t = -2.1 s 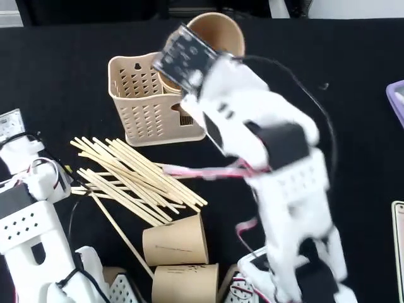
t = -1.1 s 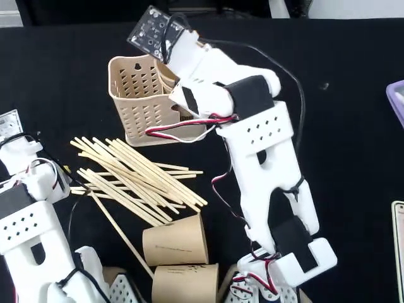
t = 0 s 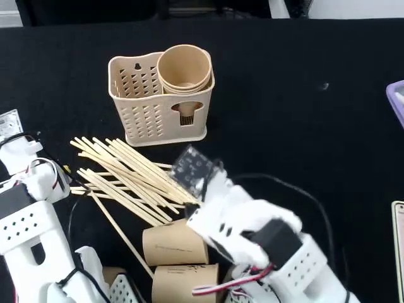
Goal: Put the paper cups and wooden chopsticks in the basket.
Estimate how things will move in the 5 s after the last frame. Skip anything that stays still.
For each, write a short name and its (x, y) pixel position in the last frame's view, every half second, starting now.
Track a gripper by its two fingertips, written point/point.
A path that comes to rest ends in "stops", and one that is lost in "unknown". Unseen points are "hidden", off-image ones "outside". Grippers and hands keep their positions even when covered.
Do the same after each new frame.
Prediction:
brown paper cup: (176, 241) (176, 241) (170, 245) (157, 246) (143, 247) (150, 244) (183, 171) (179, 81) (184, 56) (185, 62) (184, 71)
wooden chopstick: (121, 233) (121, 233) (121, 233) (117, 236) (114, 239) stops
left gripper: (67, 169)/(61, 174) (66, 166)/(59, 172) (66, 166)/(59, 172) (62, 165)/(56, 171) (58, 165)/(52, 171) stops
right gripper: (187, 208)/(202, 197) (203, 218)/(216, 205) (184, 237)/(189, 221) (170, 234)/(174, 222) (156, 232)/(158, 224) (157, 231)/(159, 224) (201, 162)/(206, 157) (202, 66)/(208, 62) (203, 54)/(209, 51) (204, 59)/(216, 55) (210, 84)/(225, 76)

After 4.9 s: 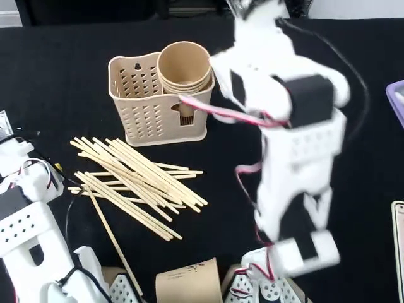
brown paper cup: (189, 286) (189, 286) (189, 286) (188, 286) (183, 288) (179, 290) (175, 288) (171, 285) (168, 283) (164, 284) (160, 285)
left gripper: (59, 166)/(52, 172) (59, 166)/(52, 172) (54, 165)/(47, 171) (32, 163)/(26, 169) (23, 163)/(17, 169) (14, 163)/(9, 170) stops
right gripper: (213, 60)/(227, 53) (201, 178)/(215, 167) (205, 256)/(203, 240) (193, 275)/(188, 260) (185, 276)/(178, 263) (176, 277)/(169, 265) (176, 266)/(171, 252) (177, 252)/(176, 236) (175, 246)/(176, 230) (168, 254)/(169, 240) (161, 262)/(161, 249)

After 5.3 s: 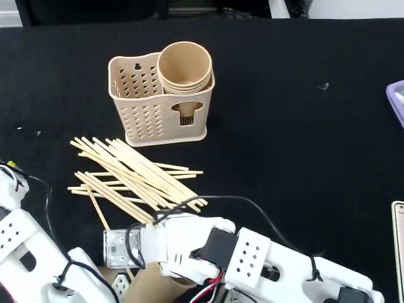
brown paper cup: (158, 285) (161, 268) (164, 252) (169, 208) (176, 147) (183, 86) (185, 64) (184, 68) stops
left gripper: (12, 163)/(7, 170) (11, 164)/(6, 170) (11, 164)/(6, 170) (13, 165)/(8, 171) (18, 165)/(12, 171) (22, 166)/(17, 172) stops
right gripper: (157, 267)/(157, 255) (161, 253)/(162, 243) (165, 239)/(167, 231) (173, 199)/(177, 193) (185, 142)/(190, 137) (197, 85)/(204, 82) (198, 60)/(209, 57) (191, 57)/(209, 52) (180, 62)/(196, 57) (178, 74)/(192, 68) (178, 68)/(194, 60)

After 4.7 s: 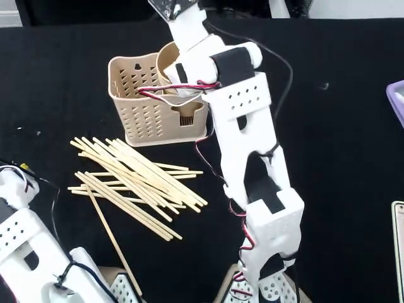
wooden chopstick: (162, 172) (162, 172) (162, 172) (161, 172) (161, 172) (160, 172) (159, 173) (159, 175) (161, 177) (163, 179) (157, 181)
wooden chopstick: (136, 170) (136, 170) (136, 170) (136, 170) (136, 171) (136, 172) (136, 172) (137, 173) (140, 176) (143, 178) (143, 178)
right gripper: (177, 76)/(191, 69) (179, 63)/(196, 54) (158, 152)/(173, 139) (145, 190)/(159, 172) (144, 192)/(160, 172) (146, 191)/(161, 172) (145, 189)/(156, 174) (155, 190)/(165, 177) (175, 192)/(185, 180) (195, 194)/(205, 184) (149, 193)/(161, 177)

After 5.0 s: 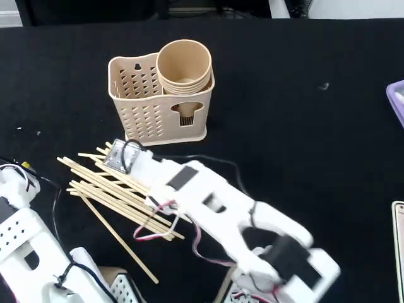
wooden chopstick: (157, 181) (150, 186) (189, 186) (227, 186) (228, 190) (226, 191) (204, 151) (182, 111) (158, 71) (130, 42) (120, 47)
wooden chopstick: (153, 179) (147, 187) (176, 184) (205, 181) (203, 189) (205, 185) (187, 141) (169, 97) (150, 56) (128, 36) (117, 42)
wooden chopstick: (150, 177) (145, 185) (154, 178) (163, 171) stops
wooden chopstick: (143, 178) (140, 184) (152, 175) (165, 167) (164, 173) (165, 162) (168, 158) (171, 154) (173, 151) stops
right gripper: (149, 193)/(161, 177) (145, 189)/(151, 181) (183, 188)/(189, 182) (222, 188)/(227, 183) (222, 192)/(229, 185) (222, 193)/(226, 188) (204, 157)/(210, 153) (186, 121)/(194, 117) (162, 82)/(172, 78) (123, 39)/(132, 35) (116, 50)/(124, 46)

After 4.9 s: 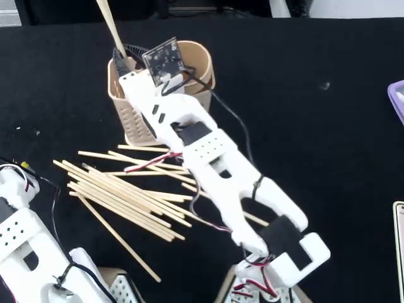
wooden chopstick: (120, 47) (119, 48) (124, 79) (128, 82) stops
wooden chopstick: (117, 42) (116, 43) (124, 83) (126, 88) stops
wooden chopstick: (160, 170) (160, 170) (160, 170) (160, 170) (160, 170) (160, 170) (160, 170) (159, 173) (171, 172) (181, 179) (188, 189)
right gripper: (116, 49)/(124, 45) (116, 53)/(124, 49) (114, 59)/(133, 47) (123, 56)/(146, 41) (141, 94)/(162, 79) (162, 142)/(180, 128) (182, 191)/(197, 177) (188, 189)/(194, 181) (204, 192)/(209, 186) (214, 198)/(218, 194) (216, 205)/(221, 200)

